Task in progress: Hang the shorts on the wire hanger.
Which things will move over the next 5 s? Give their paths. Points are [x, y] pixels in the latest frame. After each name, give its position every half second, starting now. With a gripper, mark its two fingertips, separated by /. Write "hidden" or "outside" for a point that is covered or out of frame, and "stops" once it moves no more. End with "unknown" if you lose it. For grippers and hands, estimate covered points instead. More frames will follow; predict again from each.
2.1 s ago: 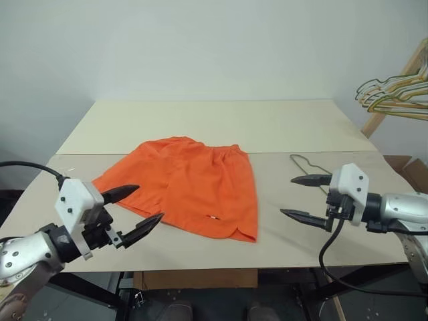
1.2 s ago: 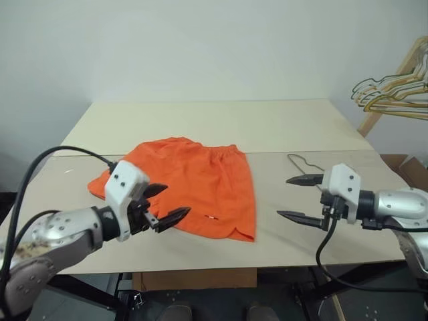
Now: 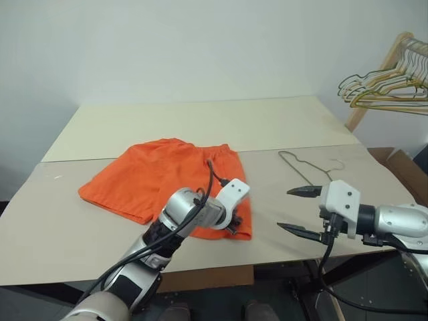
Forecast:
orange shorts: [177, 186] [174, 187] [171, 187] [171, 187] [167, 187] [157, 186] [148, 190] [146, 194] [162, 196] [204, 199] [203, 208]
olive wire hanger: [320, 175] [318, 174] [317, 174] [317, 174] [317, 174] [317, 174] [317, 173] [316, 173] [314, 173] [298, 170] [297, 170]
left gripper: [235, 211]/[241, 221] [234, 211]/[242, 221] [237, 211]/[249, 223] [237, 219]/[243, 228] [220, 221]/[223, 225] [190, 225]/[191, 228] [160, 233]/[163, 238] [154, 242]/[157, 246] [154, 231]/[155, 235] [147, 197]/[148, 199] [151, 195]/[154, 208]
right gripper: [286, 193]/[277, 223] [286, 192]/[276, 223] [286, 190]/[276, 221] [284, 190]/[273, 221] [279, 190]/[268, 220] [257, 184]/[249, 213] [223, 169]/[220, 190] [219, 175]/[220, 178] [241, 177]/[243, 179] [284, 197]/[285, 201] [269, 201]/[271, 204]

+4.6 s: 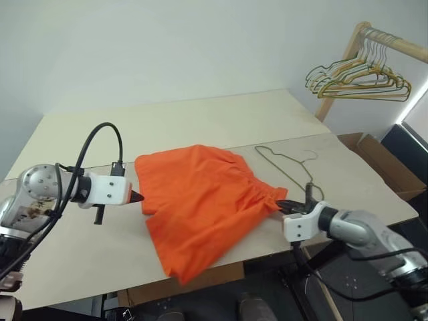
orange shorts: [201, 204] [203, 209] [206, 214] [206, 215] [206, 216] [204, 216] [206, 217] [208, 217] [208, 216] [207, 216] [202, 213]
left gripper: [143, 197]/[144, 199] [153, 195]/[157, 210] [163, 194]/[169, 220] [155, 190]/[159, 214] [156, 183]/[159, 200] [149, 180]/[151, 195] [136, 178]/[139, 203] [154, 206]/[157, 238] [167, 218]/[172, 247] [159, 198]/[169, 219] [158, 200]/[162, 209]
right gripper: [275, 201]/[277, 205] [268, 200]/[270, 204] [261, 199]/[263, 202] [259, 199]/[261, 202] [256, 198]/[258, 201] [256, 205]/[258, 214] [273, 215]/[278, 240] [280, 207]/[286, 239] [278, 199]/[282, 231] [278, 203]/[283, 234] [279, 203]/[283, 235]

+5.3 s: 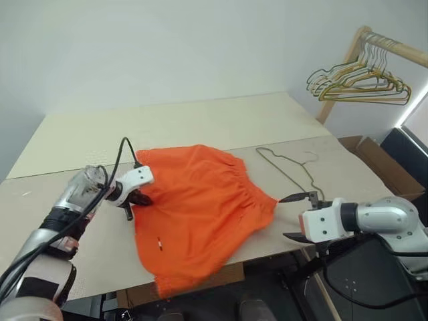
orange shorts: [196, 210] [181, 206] [180, 207] [181, 205] [191, 213] [192, 213] [194, 212] [195, 212] [195, 212] [196, 212] [188, 215]
olive wire hanger: [296, 171] [296, 171] [295, 171] [298, 171] [296, 171] [296, 171] [298, 172] [294, 163] [281, 141] [269, 119] [233, 117]
left gripper: [151, 200]/[152, 203] [141, 191]/[142, 194] [131, 182]/[131, 206] [154, 195]/[154, 228] [160, 200]/[160, 235] [165, 192]/[171, 227] [167, 183]/[177, 216] [168, 172]/[181, 204] [167, 152]/[182, 183] [167, 133]/[184, 161] [164, 122]/[179, 143]
right gripper: [278, 202]/[282, 234] [269, 203]/[272, 235] [253, 194]/[257, 220] [245, 201]/[252, 211] [261, 217]/[266, 223] [301, 185]/[295, 213] [309, 182]/[301, 202] [310, 177]/[300, 190] [303, 161]/[297, 169] [296, 144]/[294, 148] [278, 142]/[276, 146]

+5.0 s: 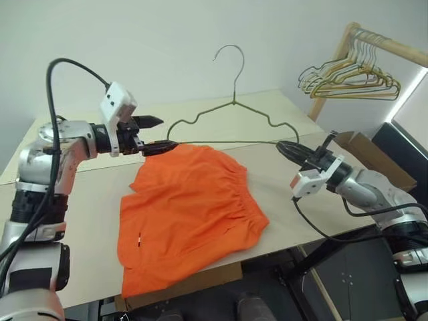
olive wire hanger: [233, 117] [221, 131] [219, 137] [219, 142] [218, 148] [217, 149] [254, 166] [281, 179] [285, 185] [288, 191] [271, 188]
left gripper: [164, 122]/[179, 143] [179, 142]/[187, 165] [182, 154]/[186, 168] [181, 162]/[184, 171] [180, 170]/[182, 174] [179, 170]/[181, 174] [167, 159]/[173, 182] [167, 155]/[175, 183] [173, 161]/[181, 190] [179, 166]/[187, 197] [181, 168]/[188, 200]
right gripper: [278, 142]/[276, 146] [270, 148]/[267, 152] [267, 147]/[264, 158] [264, 147]/[261, 166] [261, 146]/[258, 174] [256, 163]/[254, 171] [284, 196]/[281, 200] [302, 217]/[299, 220] [304, 224]/[302, 228] [306, 232]/[304, 235] [290, 224]/[288, 227]

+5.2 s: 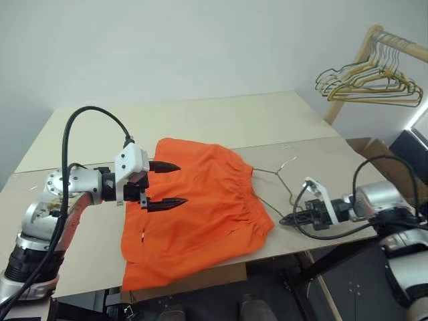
orange shorts: [192, 211] [197, 208] [208, 199] [193, 202] [188, 209] [187, 209] [187, 207] [185, 206] [190, 207] [211, 208] [216, 207]
olive wire hanger: [262, 185] [257, 178] [258, 152] [221, 143] [212, 151] [214, 144] [217, 135] [214, 132] [213, 138] [211, 154] [214, 154]
left gripper: [181, 169]/[188, 200] [180, 167]/[187, 199] [178, 151]/[184, 184] [172, 109]/[174, 144] [181, 144]/[181, 170] [184, 156]/[185, 171] [185, 162]/[186, 165] [183, 161]/[185, 164] [181, 165]/[183, 169] [176, 173]/[178, 176] [178, 169]/[180, 172]
right gripper: [281, 219]/[279, 223] [277, 212]/[276, 215] [286, 187]/[284, 191] [263, 169]/[261, 173] [259, 172]/[257, 177] [273, 167]/[268, 179] [283, 167]/[274, 186] [260, 190]/[252, 205] [254, 189]/[255, 193] [278, 171]/[277, 175] [284, 174]/[283, 177]

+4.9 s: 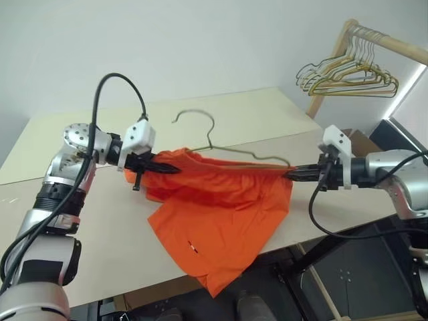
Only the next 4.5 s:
orange shorts: [216, 207] [216, 208] [216, 214] [214, 215] [212, 216] [210, 216] [212, 215] [218, 216] [221, 215] [223, 215]
olive wire hanger: [215, 154] [213, 153] [209, 173] [211, 175] [213, 176] [214, 175] [217, 173] [225, 175] [230, 177] [236, 182]
left gripper: [179, 169]/[181, 172] [177, 171]/[179, 173] [171, 181]/[173, 183] [172, 179]/[174, 182] [175, 178]/[177, 181] [177, 177]/[179, 180] [175, 168]/[177, 180] [170, 164]/[172, 181] [166, 172]/[168, 176] [161, 166]/[164, 170]
right gripper: [284, 173]/[283, 177] [284, 176]/[283, 179] [285, 177]/[284, 180] [261, 169]/[258, 179] [232, 160]/[227, 178] [211, 161]/[207, 173] [215, 166]/[214, 169] [225, 168]/[223, 171] [231, 169]/[229, 172] [239, 172]/[238, 176]

